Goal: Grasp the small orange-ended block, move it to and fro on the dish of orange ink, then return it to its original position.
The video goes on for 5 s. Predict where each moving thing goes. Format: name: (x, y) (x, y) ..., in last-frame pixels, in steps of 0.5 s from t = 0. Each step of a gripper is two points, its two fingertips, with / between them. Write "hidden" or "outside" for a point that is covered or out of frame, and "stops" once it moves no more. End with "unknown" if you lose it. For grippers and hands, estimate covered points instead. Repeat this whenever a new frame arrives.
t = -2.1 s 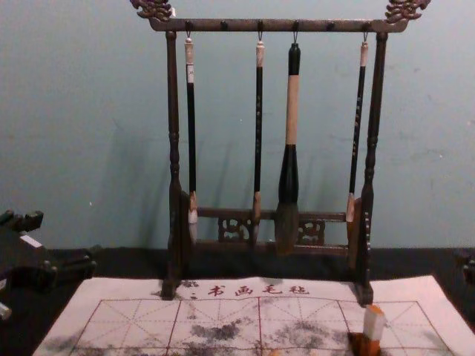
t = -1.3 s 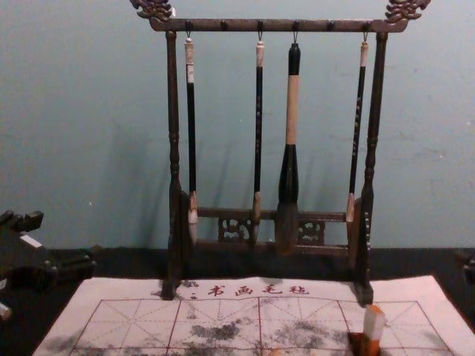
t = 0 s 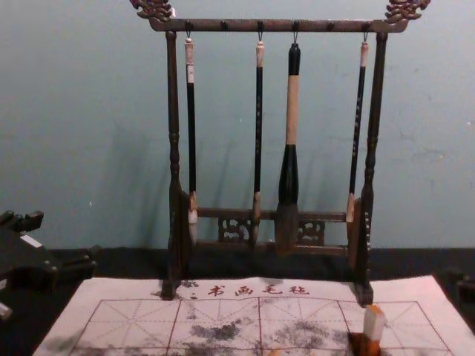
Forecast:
small orange-ended block: (372, 334) (372, 334) (372, 334) (372, 334) (372, 334) (372, 334) (373, 334) (376, 332) (369, 317) (341, 282) (313, 261)
robot's right gripper: (453, 273)/outside (394, 337)/(449, 307) (350, 320)/(407, 301) (343, 317)/(400, 299) (342, 324)/(399, 303) (345, 322)/(396, 303) (358, 316)/(384, 307) (369, 314)/(378, 311) (371, 285)/(379, 283) (365, 208)/(373, 206) (300, 241)/(306, 235)

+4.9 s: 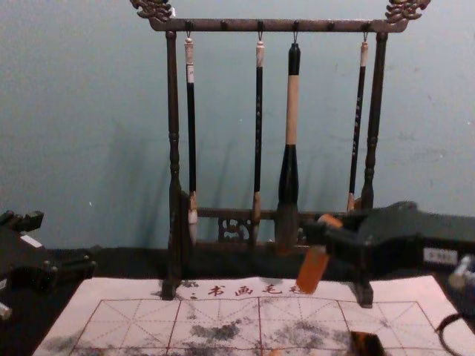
small orange-ended block: (318, 254) (294, 290) (269, 326) (265, 330) (261, 333) (262, 334) (267, 336) (275, 340) (269, 344) (253, 345) (248, 341)
robot's right gripper: (312, 228)/(318, 223) (273, 274)/(279, 268) (257, 305)/(262, 299) (254, 313)/(259, 307) (247, 317)/(251, 311) (247, 321)/(252, 315) (257, 320)/(262, 314) (266, 326)/(270, 320) (257, 340)/(261, 333) (237, 342)/(241, 335) (230, 336)/(235, 330)

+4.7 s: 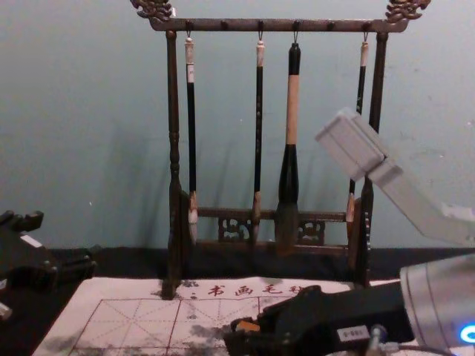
small orange-ended block: (246, 344) (250, 339) (262, 337) (277, 337) (277, 343) (263, 346) (251, 344) (255, 338) (274, 336) (277, 341) (266, 342)
robot's right gripper: (231, 339)/(236, 331) (231, 332)/(236, 325) (251, 322)/(256, 316) (264, 324)/(269, 317) (265, 336)/(268, 328) (249, 347)/(254, 339) (235, 338)/(240, 331) (240, 327)/(245, 321) (261, 321)/(265, 315) (264, 333)/(269, 326) (251, 344)/(255, 337)

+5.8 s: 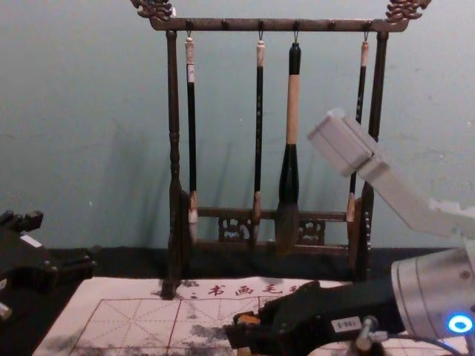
small orange-ended block: (246, 341) (260, 338) (266, 333) (290, 265) (356, 253) (383, 290) (381, 307) (378, 317) (374, 326) (371, 332) (370, 334)
robot's right gripper: (233, 331)/(238, 325) (247, 325)/(252, 318) (252, 319)/(257, 313) (281, 238)/(287, 234) (349, 223)/(356, 221) (375, 262)/(382, 259) (374, 277)/(381, 275) (368, 286)/(375, 283) (364, 302)/(371, 299) (361, 314)/(368, 311) (360, 318)/(367, 314)

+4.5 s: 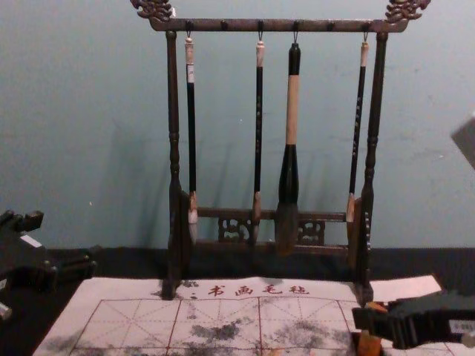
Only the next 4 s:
robot's right gripper: (361, 314)/(368, 311) (360, 318)/(367, 314) (354, 319)/(369, 311) (341, 324)/(379, 306) (336, 308)/(386, 285) (411, 238)/(473, 218) (420, 274)/outside stops

